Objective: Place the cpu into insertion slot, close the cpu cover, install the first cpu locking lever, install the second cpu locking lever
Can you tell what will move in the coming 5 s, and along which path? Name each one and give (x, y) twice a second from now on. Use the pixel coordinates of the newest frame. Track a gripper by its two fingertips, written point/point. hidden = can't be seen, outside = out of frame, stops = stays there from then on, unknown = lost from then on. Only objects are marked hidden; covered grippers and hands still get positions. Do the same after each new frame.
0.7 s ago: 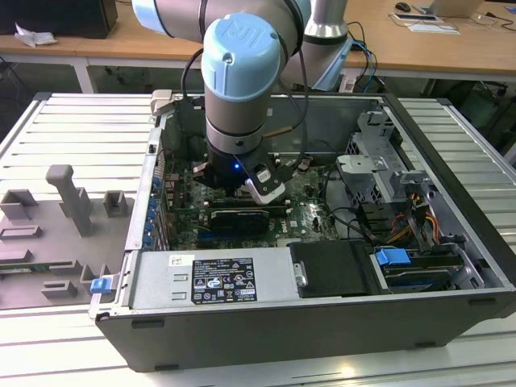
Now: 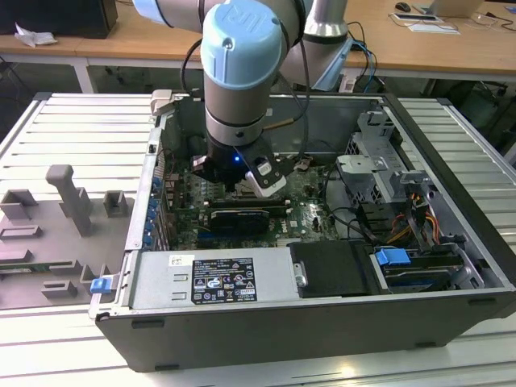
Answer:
gripper: (231, 188)/(230, 188) (231, 181)/(230, 181) (239, 180)/(238, 180) (248, 180)/(248, 180) (251, 183)/(250, 183) (250, 187)/(249, 187) (240, 192)/(240, 192) (238, 197)/(238, 197) (235, 197)/(235, 197) stops

